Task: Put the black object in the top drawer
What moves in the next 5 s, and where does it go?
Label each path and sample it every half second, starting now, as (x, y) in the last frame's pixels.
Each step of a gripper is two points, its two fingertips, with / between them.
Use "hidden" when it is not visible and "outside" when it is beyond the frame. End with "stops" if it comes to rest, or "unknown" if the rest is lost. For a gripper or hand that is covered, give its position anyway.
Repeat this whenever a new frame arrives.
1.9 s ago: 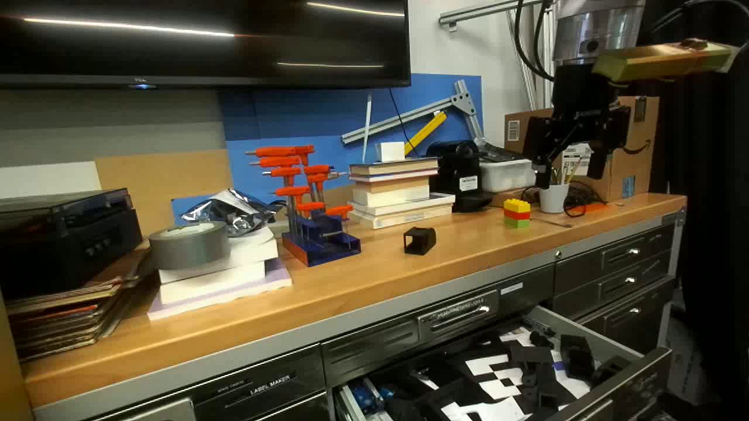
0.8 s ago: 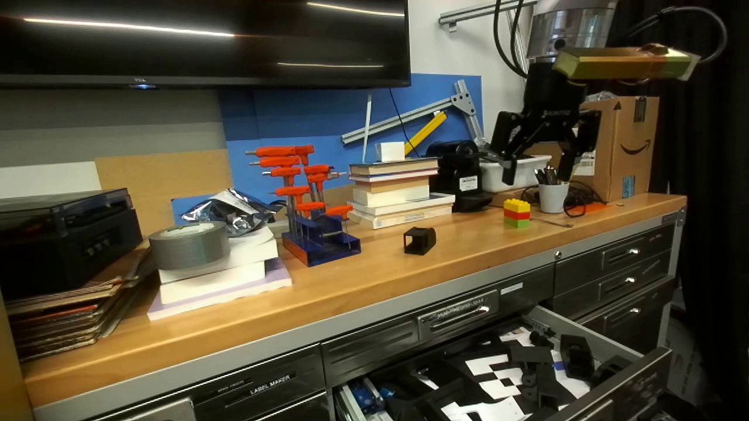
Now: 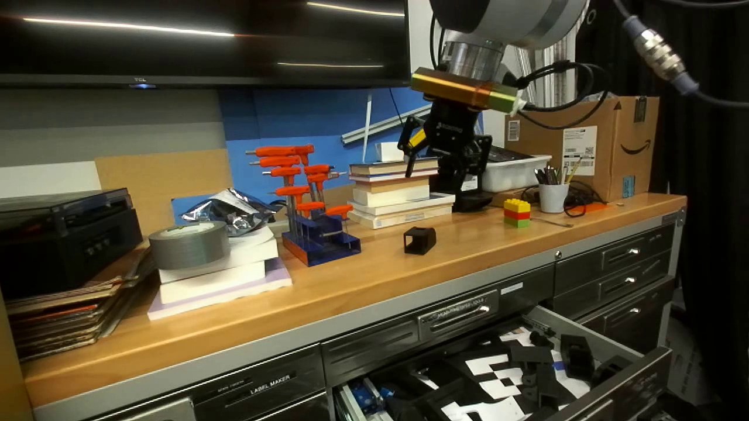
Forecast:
small black plastic block: (419, 240) (419, 240) (419, 240) (419, 240) (419, 240) (419, 240) (420, 241) (433, 237) (472, 227) (490, 259) (509, 291)
gripper: (457, 192)/(411, 178) (444, 209)/(405, 201) (435, 226)/(400, 219) (448, 239)/(414, 235) (444, 247)/(408, 245) (444, 244)/(408, 243) (436, 247)/(413, 247) (448, 241)/(425, 241) (488, 236)/(462, 236) (528, 269)/(499, 271) (526, 302)/(497, 303)

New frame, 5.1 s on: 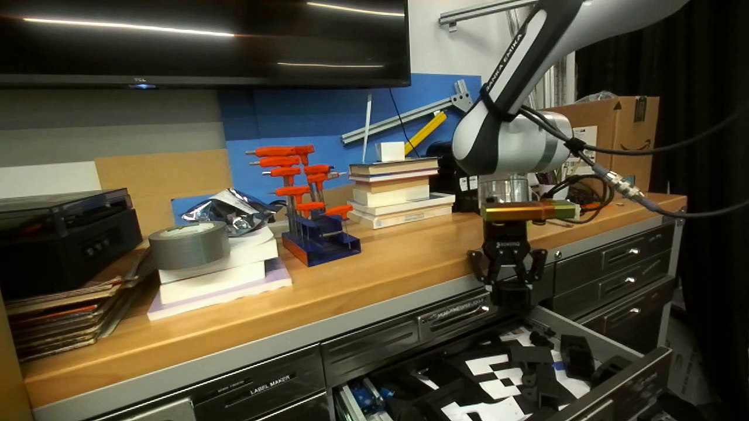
small black plastic block: (511, 295) (523, 320) (508, 327) (503, 334) (502, 342) (503, 346) (504, 348) (521, 371) (516, 377) (506, 377) (498, 380)
gripper: (524, 304)/(496, 305) (530, 319)/(504, 321) (512, 326)/(487, 329) (508, 332)/(485, 337) (502, 342)/(482, 349) (502, 345)/(483, 352) (502, 346)/(482, 353) (517, 365)/(498, 373) (512, 373)/(493, 383) (503, 370)/(484, 379) (505, 371)/(484, 380)

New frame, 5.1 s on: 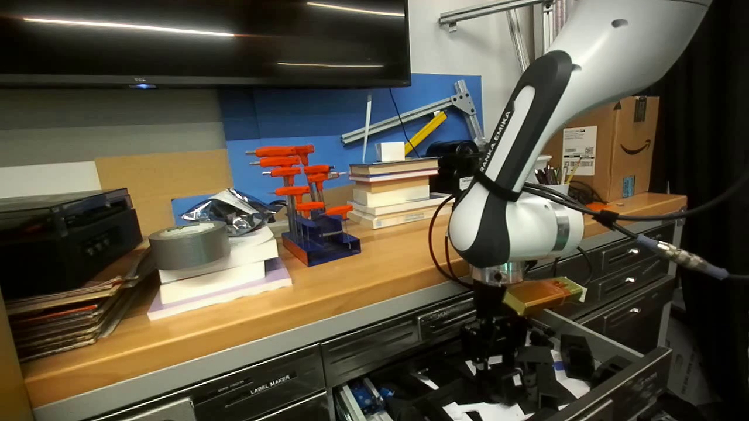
small black plastic block: (497, 381) (491, 380) (491, 380) (491, 380) (491, 380) (491, 380) (491, 380) (491, 380) (490, 380) (484, 377) (481, 374)
gripper: (507, 370)/(483, 381) (514, 361)/(477, 372) (536, 330)/(488, 328) (580, 333)/(523, 329) (629, 349)/(564, 357) (599, 344)/(541, 360) (574, 346)/(521, 352) (567, 371)/(519, 377) (563, 385)/(517, 392) (546, 382)/(497, 384) (551, 382)/(498, 380)

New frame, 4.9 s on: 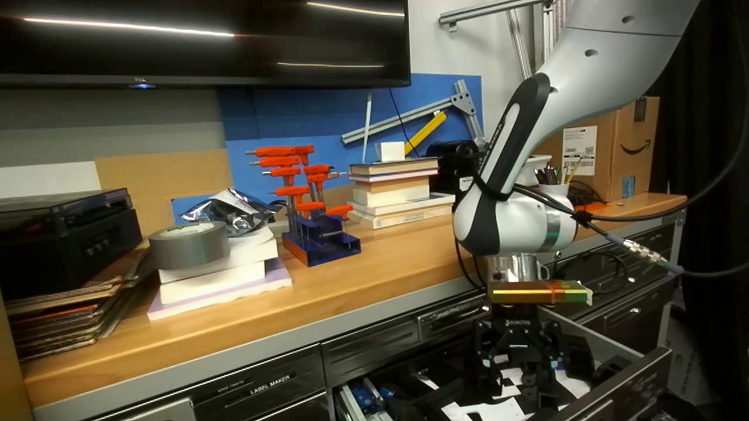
metal drawer with handle: (503, 378) (503, 378) (503, 378) (503, 378) (503, 378) (503, 378) (504, 378) (506, 379) (506, 379) (503, 379) (465, 381)
gripper: (547, 383)/(496, 383) (562, 377)/(505, 368) (587, 385)/(529, 367) (597, 388)/(548, 365) (596, 382)/(560, 356) (596, 372)/(554, 344) (609, 383)/(566, 355) (613, 384)/(569, 358) (624, 391)/(581, 367) (622, 399)/(581, 375) (574, 380)/(537, 355)

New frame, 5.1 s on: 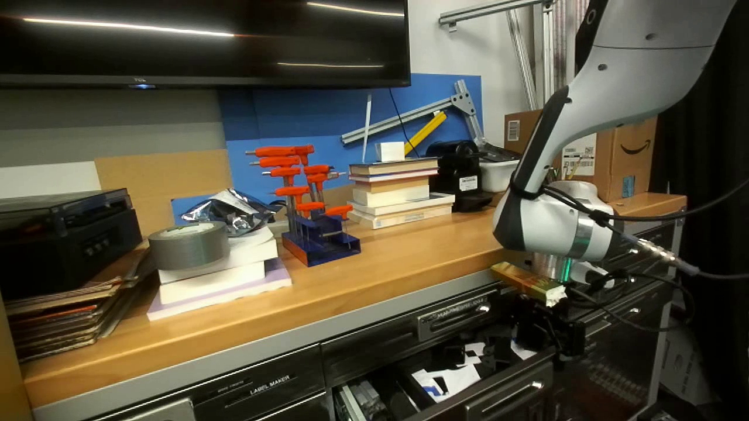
metal drawer with handle: (455, 381) (447, 380) (447, 380) (447, 380) (447, 380) (447, 380) (447, 380) (443, 374) (438, 366) stops
gripper: (558, 371)/(523, 346) (547, 367)/(510, 342) (559, 345)/(519, 317) (625, 390)/(572, 366) (636, 381)/(578, 375) (647, 387)/(589, 389) (635, 393)/(583, 400) (580, 395)/(533, 388) (531, 408)/(492, 384) (541, 386)/(499, 360) (557, 333)/(506, 313)

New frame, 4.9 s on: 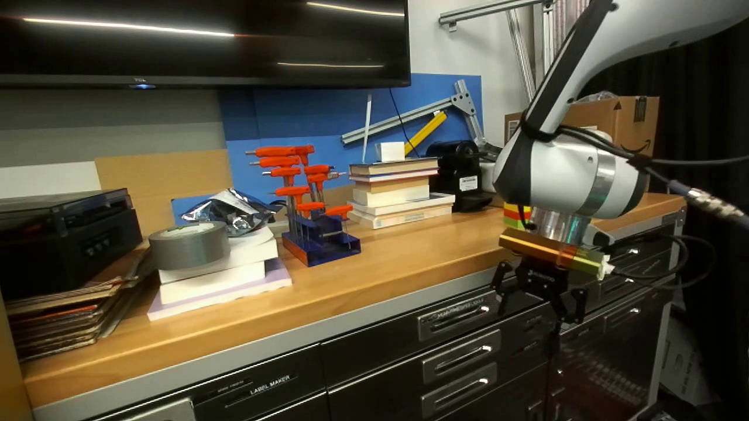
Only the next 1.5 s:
gripper: (553, 339)/(503, 318) (579, 291)/(521, 287) (605, 241)/(547, 248) (616, 208)/(570, 219)

